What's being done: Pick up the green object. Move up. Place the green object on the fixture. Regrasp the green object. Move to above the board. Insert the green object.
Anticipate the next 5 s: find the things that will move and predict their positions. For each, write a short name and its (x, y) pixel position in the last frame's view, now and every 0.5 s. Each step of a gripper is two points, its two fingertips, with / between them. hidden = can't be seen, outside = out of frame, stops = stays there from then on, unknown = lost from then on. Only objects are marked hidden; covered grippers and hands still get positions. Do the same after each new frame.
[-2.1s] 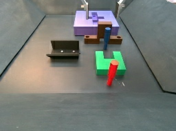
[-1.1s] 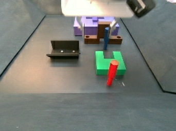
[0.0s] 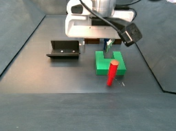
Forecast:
green U-shaped block: (110, 63) (110, 63) (110, 63) (109, 63) (107, 63) (108, 62) (109, 61) (108, 58) (106, 51) (89, 43) (79, 37)
gripper: (84, 51)/(104, 52) (84, 56)/(104, 57) (84, 56)/(104, 57) (85, 57)/(105, 58) (91, 57)/(100, 58) (92, 56)/(101, 56) (92, 56)/(101, 56) (91, 54)/(100, 54) (90, 45)/(99, 45) (73, 33)/(84, 35) (64, 26)/(75, 29)

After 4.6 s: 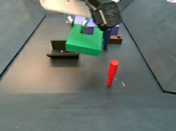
green U-shaped block: (85, 41) (77, 36) (70, 32) (67, 31) (66, 35) (64, 39) (62, 43) stops
gripper: (71, 31)/(82, 34) (63, 24)/(73, 27) (56, 19)/(67, 22) (54, 17)/(64, 19) (51, 18)/(62, 20) (50, 28)/(60, 30) (49, 32)/(58, 33) (45, 33)/(62, 35) (40, 32)/(60, 32) (38, 31)/(59, 30) (34, 29)/(56, 30)

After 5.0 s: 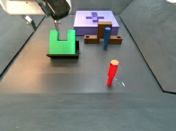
gripper: (34, 29)/(56, 30) (32, 30)/(54, 30) (34, 24)/(56, 25) (38, 24)/(60, 23) (40, 25)/(62, 24) (41, 31)/(61, 30) (42, 37)/(62, 36) (43, 38)/(63, 36) (44, 40)/(64, 39) (44, 41)/(64, 39) (50, 40)/(59, 39)

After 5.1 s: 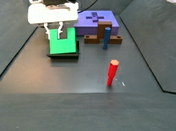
green U-shaped block: (63, 42) (64, 42) (64, 42) (60, 23) hidden hidden hidden hidden hidden hidden (97, 1)
gripper: (50, 40)/(59, 39) (51, 40)/(60, 39) (51, 40)/(60, 39) (46, 22)/(56, 21) outside outside outside outside outside outside outside

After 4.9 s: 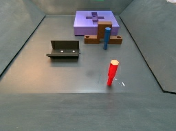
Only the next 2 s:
green U-shaped block: (97, 0) (96, 3) (94, 5) (96, 9) (96, 15)
gripper: outside outside (82, 1)/(88, 2) (85, 6)/(92, 6) (85, 12)/(92, 13)

